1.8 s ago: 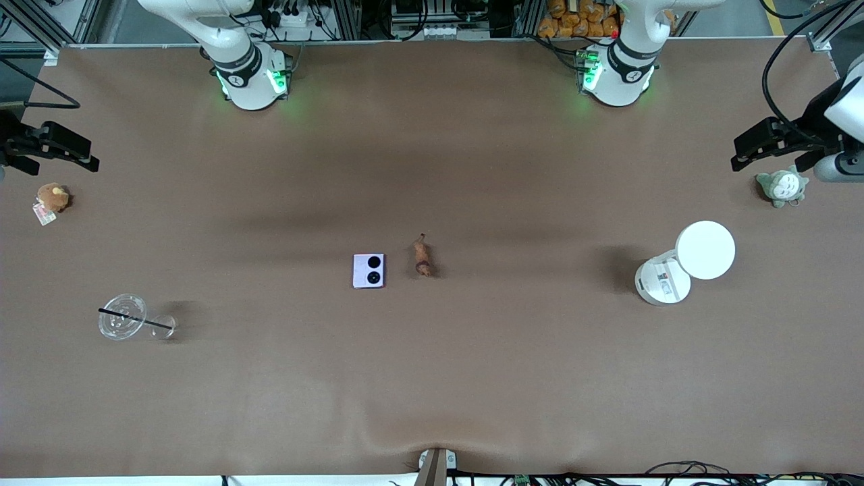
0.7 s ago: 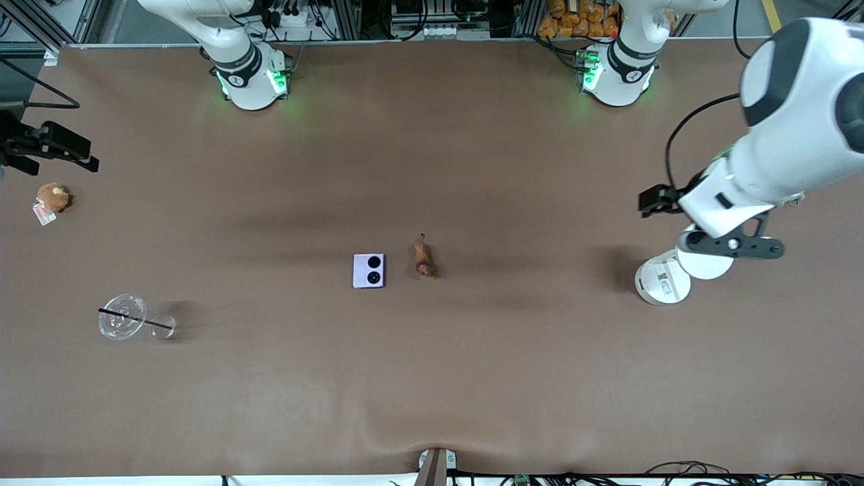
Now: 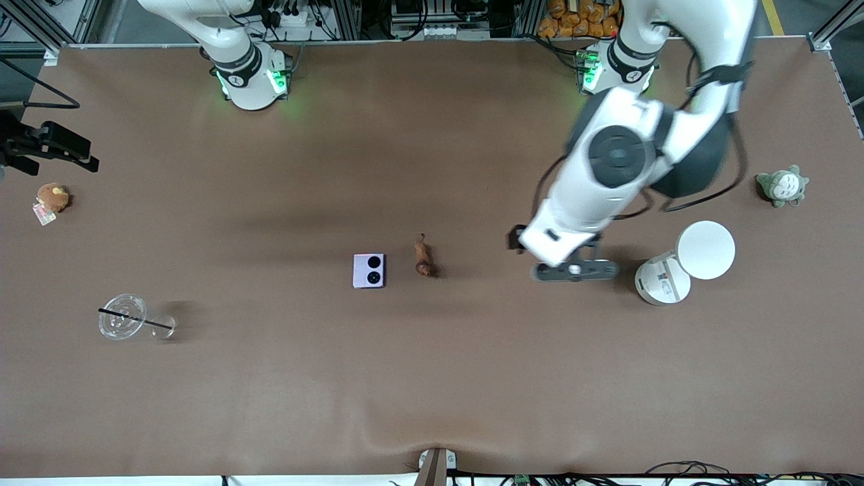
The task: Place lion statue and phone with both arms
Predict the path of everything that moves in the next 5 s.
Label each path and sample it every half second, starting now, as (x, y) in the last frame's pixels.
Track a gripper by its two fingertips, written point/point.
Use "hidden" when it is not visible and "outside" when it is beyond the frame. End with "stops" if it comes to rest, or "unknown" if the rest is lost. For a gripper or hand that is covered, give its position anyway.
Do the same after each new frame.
brown lion statue: (423, 257) hidden hidden (423, 257) (423, 257) (424, 257) (442, 267) hidden hidden (606, 276) (610, 280)
robot's left gripper: (522, 251)/(568, 249) (465, 257)/(507, 251) (417, 258)/(456, 252) (404, 254)/(440, 250) (405, 254)/(432, 250) (414, 255)/(425, 253) (432, 263)/(443, 261) (497, 270)/(509, 268) (567, 268)/(579, 266) (600, 270)/(611, 269) (606, 277)/(618, 277)
robot's right gripper: (40, 170)/(95, 167) (40, 170)/(95, 167) (40, 170)/(95, 167) (40, 170)/(95, 167) (40, 170)/(95, 167) (40, 170)/(95, 167) (45, 173)/(100, 169) (70, 212)/(119, 210) (96, 255)/(141, 254) (181, 286)/(225, 279) (314, 283)/(354, 280)

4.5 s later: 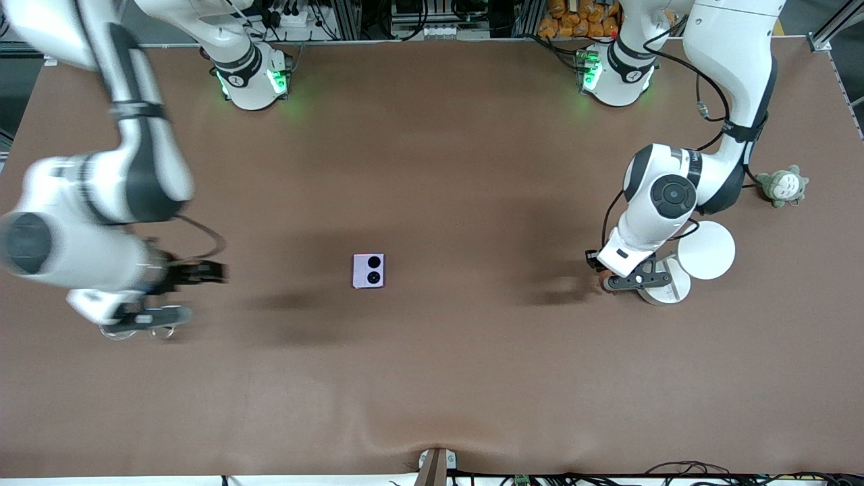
lavender flip phone: (369, 270) (369, 270) (369, 270) (369, 270) (369, 270) (369, 270) (362, 275) (326, 281) (264, 282) (218, 281) (206, 281)
robot's left gripper: (599, 270)/(611, 269) (606, 276)/(618, 276) (601, 279)/(620, 279) (587, 273)/(625, 275) (615, 265)/(661, 265) (664, 264)/(715, 260) (729, 224)/(785, 219) (750, 150)/(810, 147) (761, 141)/(822, 140) (758, 161)/(818, 161) (754, 161)/(814, 162)
robot's right gripper: (173, 286)/(217, 279) (311, 284)/(351, 281) (342, 278)/(379, 275) (351, 270)/(386, 268) (353, 270)/(388, 269) (351, 270)/(385, 270) (354, 272)/(384, 271) (313, 281)/(345, 284) (244, 277)/(275, 281) (202, 280)/(231, 280) (195, 280)/(223, 279)

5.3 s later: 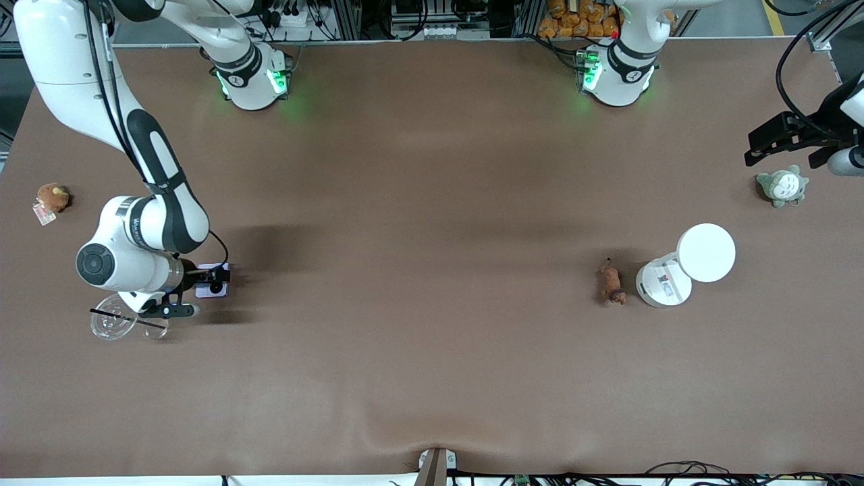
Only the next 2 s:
robot's right gripper: (194, 280)/(226, 278) (184, 283)/(218, 281) (127, 257)/(169, 254) (56, 199)/(107, 196) (38, 169)/(90, 169)

